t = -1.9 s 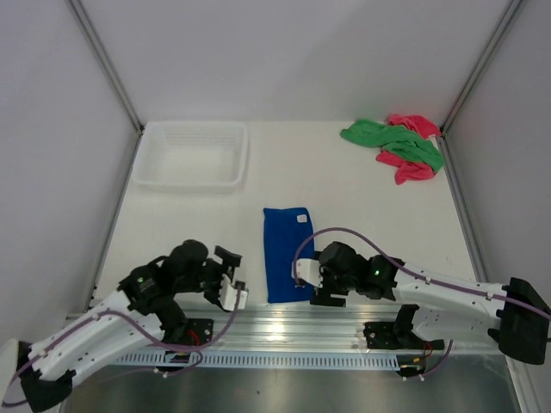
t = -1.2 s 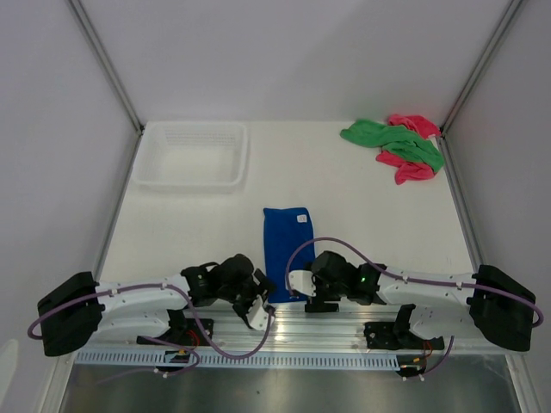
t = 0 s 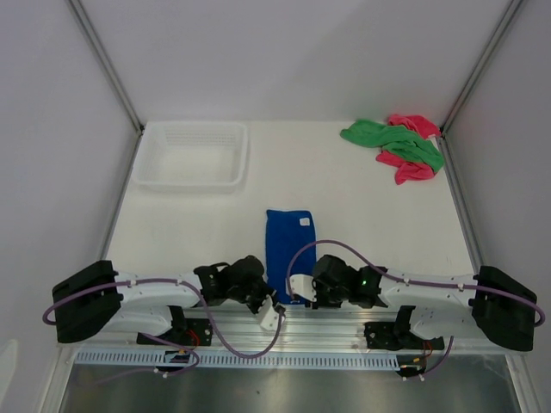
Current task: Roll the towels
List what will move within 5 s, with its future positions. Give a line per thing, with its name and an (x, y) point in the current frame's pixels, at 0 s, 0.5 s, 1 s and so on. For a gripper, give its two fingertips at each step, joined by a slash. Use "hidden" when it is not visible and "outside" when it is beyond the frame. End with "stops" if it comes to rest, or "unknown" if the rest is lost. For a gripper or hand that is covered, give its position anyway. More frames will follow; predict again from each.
blue towel: (291, 257) (290, 245) (289, 240) (288, 239) (288, 240) (288, 237) (288, 236) (287, 239) (285, 244) stops
robot's left gripper: (276, 296)/(276, 296) (275, 270)/(275, 270) (267, 265)/(267, 265) (267, 254)/(267, 254) (271, 252)/(271, 252) (271, 246)/(271, 246) (271, 246)/(271, 246) (269, 247)/(269, 247) (262, 263)/(263, 265) (260, 252)/(266, 259) (265, 248)/(269, 260)
robot's right gripper: (318, 301)/(317, 293) (309, 279)/(310, 275) (308, 264)/(308, 263) (302, 265)/(310, 246) (296, 264)/(303, 241) (287, 273)/(295, 252) (288, 267)/(293, 257) (291, 260)/(291, 260) (291, 272)/(291, 272) (294, 263)/(294, 263) (293, 262)/(293, 262)

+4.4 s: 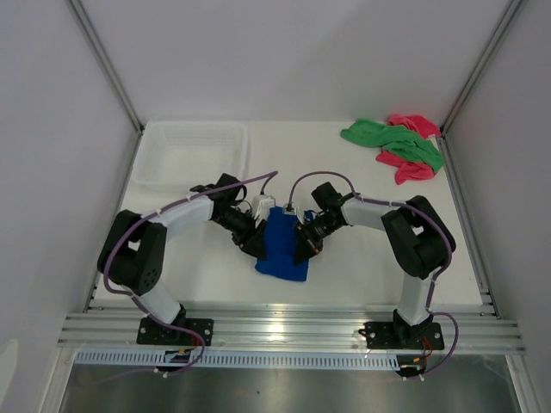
robot's left gripper: (260, 251)/(266, 258) (265, 247)/(269, 260) (268, 255)/(269, 261) (268, 257)/(268, 257) (267, 256)/(267, 256) (267, 256)/(267, 256) (266, 254)/(266, 254) (261, 246)/(268, 250) (264, 245)/(265, 263) (269, 253)/(267, 272) (268, 256)/(265, 274)
robot's right gripper: (294, 263)/(294, 263) (293, 262)/(293, 262) (293, 260)/(293, 260) (292, 257)/(296, 251) (302, 243)/(305, 240) (289, 256)/(290, 255) stops

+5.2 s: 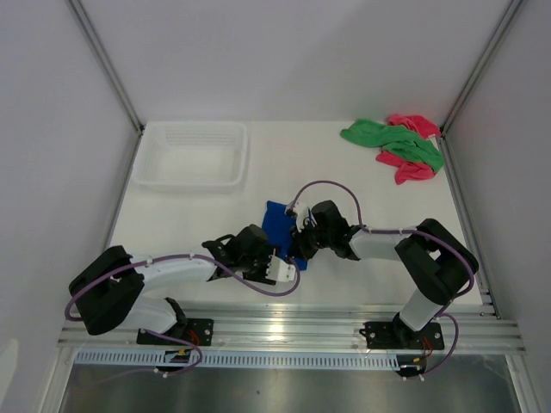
robot's left gripper: (268, 255)/(265, 272) (268, 257)/(268, 257) (265, 260)/(265, 260) (265, 263)/(265, 263) (265, 262)/(265, 262) (264, 258)/(265, 264) (262, 254)/(264, 263) (262, 254)/(263, 261) (263, 260)/(263, 260) (260, 253)/(263, 256) (253, 241)/(257, 248)
robot's right gripper: (288, 253)/(288, 253) (289, 253)/(291, 251) (298, 246)/(304, 236) (298, 257)/(304, 243) (293, 265)/(299, 250) (293, 260)/(293, 259) (295, 258)/(296, 258) stops

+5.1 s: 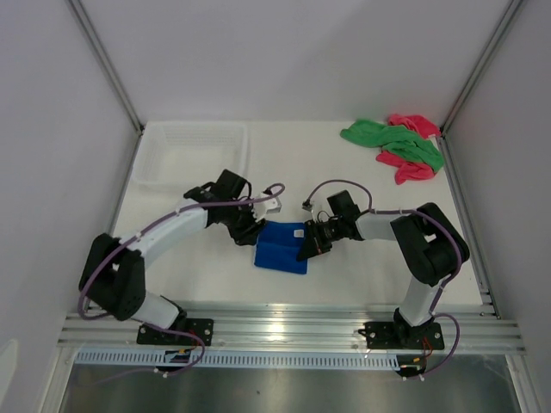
robot's left gripper: (252, 234)/(256, 244) (267, 252)/(264, 269) (267, 253)/(265, 268) (267, 254)/(265, 268) (267, 254)/(265, 268) (267, 255)/(266, 268) (267, 255)/(266, 269) (265, 255)/(264, 269) (260, 250)/(260, 265) (259, 259)/(255, 278) (265, 241)/(262, 269)
robot's right gripper: (298, 258)/(299, 258) (298, 258)/(298, 258) (298, 258)/(298, 257) (299, 247)/(307, 242) (305, 262)/(310, 246) (296, 272)/(295, 252) (295, 272)/(294, 253) (294, 256)/(294, 255) (292, 266)/(292, 264) stops

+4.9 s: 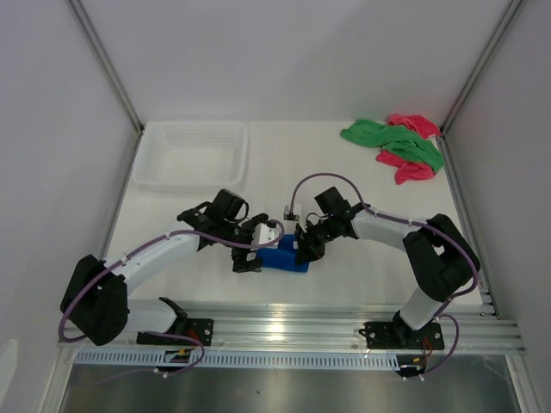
blue towel: (284, 253) (284, 254) (282, 256) (278, 256) (277, 262) stops
robot's left gripper: (265, 242)/(261, 271) (267, 252)/(263, 274) (264, 262)/(264, 264) (262, 260)/(262, 261) (260, 262)/(261, 263) (257, 258)/(260, 261) (253, 249)/(260, 256) (252, 226)/(260, 236) (272, 247)/(269, 272) (275, 247)/(271, 274) (275, 249)/(272, 274)
robot's right gripper: (295, 262)/(295, 261) (295, 262)/(295, 261) (294, 261)/(295, 252) (292, 261)/(294, 251) (293, 262)/(293, 262) (292, 259)/(292, 259) (291, 256)/(291, 256) (290, 256)/(291, 256) (290, 255)/(290, 254) stops

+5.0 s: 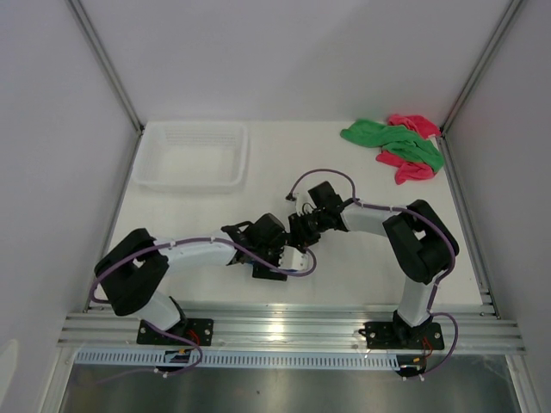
blue towel: (275, 259) (275, 256) (272, 255) (264, 250) (260, 242) (258, 251) (257, 259) (257, 259) (257, 259) (239, 220) (221, 181)
robot's left gripper: (275, 249)/(272, 274) (276, 251)/(274, 266) (271, 247)/(272, 259) (265, 244)/(263, 254) (261, 236)/(259, 246) (259, 250)/(257, 259) (261, 251)/(256, 271) (262, 255)/(261, 261) (260, 254)/(259, 260) (258, 239)/(258, 245) (245, 161)/(246, 168)
robot's right gripper: (287, 252)/(290, 251) (309, 233)/(317, 231) (318, 228)/(327, 226) (321, 226)/(329, 224) (320, 223)/(329, 220) (320, 223)/(328, 221) (320, 223)/(328, 220) (322, 221)/(330, 219) (323, 221)/(331, 219) (324, 220)/(332, 218) (321, 207)/(330, 205)

